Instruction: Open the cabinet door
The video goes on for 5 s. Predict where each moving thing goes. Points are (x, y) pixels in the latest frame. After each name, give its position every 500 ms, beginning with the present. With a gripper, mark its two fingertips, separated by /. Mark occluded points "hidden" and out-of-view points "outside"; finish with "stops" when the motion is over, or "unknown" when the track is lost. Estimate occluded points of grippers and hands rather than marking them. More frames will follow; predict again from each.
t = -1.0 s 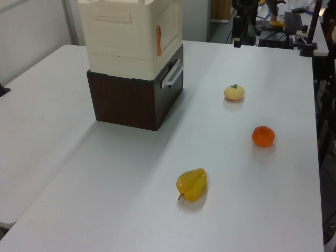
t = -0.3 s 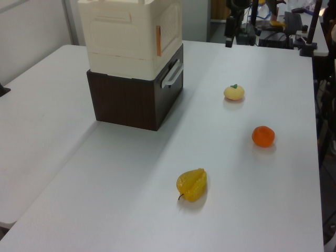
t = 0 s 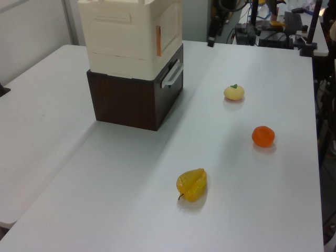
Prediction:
cream cabinet door with copper handle: (169, 29) (169, 29) (169, 29) (169, 29) (169, 29) (169, 29) (169, 29) (169, 29) (171, 29) (176, 30) (181, 30)
gripper: (217, 36)/(210, 46) (184, 38)/(175, 48) (171, 31)/(162, 40) (167, 34)/(161, 41) (164, 40)/(160, 45) (163, 41)/(160, 45) (162, 41)/(161, 43) (163, 42)/(162, 43) (169, 42)/(167, 44) (183, 42)/(178, 47) (208, 26)/(197, 37)

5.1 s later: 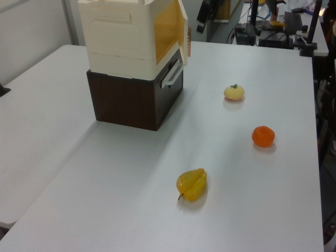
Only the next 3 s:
cream cabinet door with copper handle: (183, 30) (185, 30) (187, 29) (192, 28) (203, 26) (212, 21) (213, 18)
gripper: (211, 19)/(201, 30) outside/(189, 5) (181, 11)/(170, 20) (194, 22)/(184, 33) (221, 23)/(215, 37) (234, 23)/(229, 33) (236, 37)/(231, 47)

